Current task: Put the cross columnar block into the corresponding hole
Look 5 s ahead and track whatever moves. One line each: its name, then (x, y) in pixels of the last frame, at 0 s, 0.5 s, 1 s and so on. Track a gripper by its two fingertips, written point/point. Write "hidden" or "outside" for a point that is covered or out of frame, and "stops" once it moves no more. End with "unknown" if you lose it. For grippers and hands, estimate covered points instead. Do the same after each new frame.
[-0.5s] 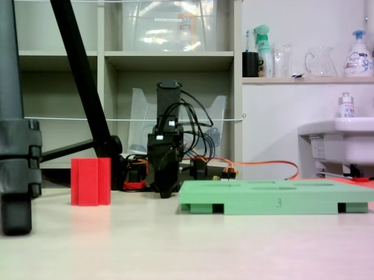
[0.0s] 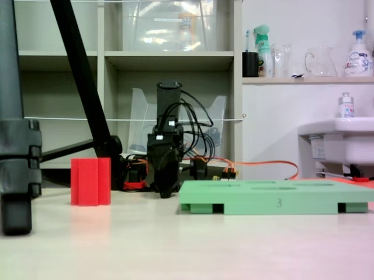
red cross-shaped block: (91, 181) (91, 181) (91, 181) (91, 181) (90, 181) (90, 181) (101, 178) (156, 166) (212, 153) (220, 158) (223, 170)
black robot gripper: (164, 197)/(167, 197) (132, 175)/(149, 182) (101, 153)/(132, 166) (69, 132)/(114, 150) (70, 150)/(119, 165) (64, 160)/(113, 174) (77, 164)/(125, 175) (133, 154)/(180, 160) (189, 143)/(235, 145) (198, 148)/(244, 149) (200, 159)/(246, 161)

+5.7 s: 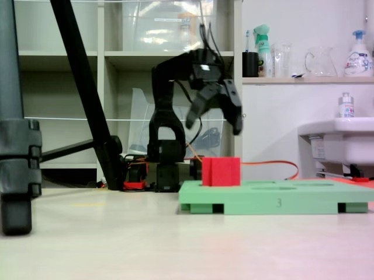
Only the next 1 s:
black robot gripper: (189, 128)/(236, 134) (170, 172)/(174, 173) (161, 194)/(165, 195)

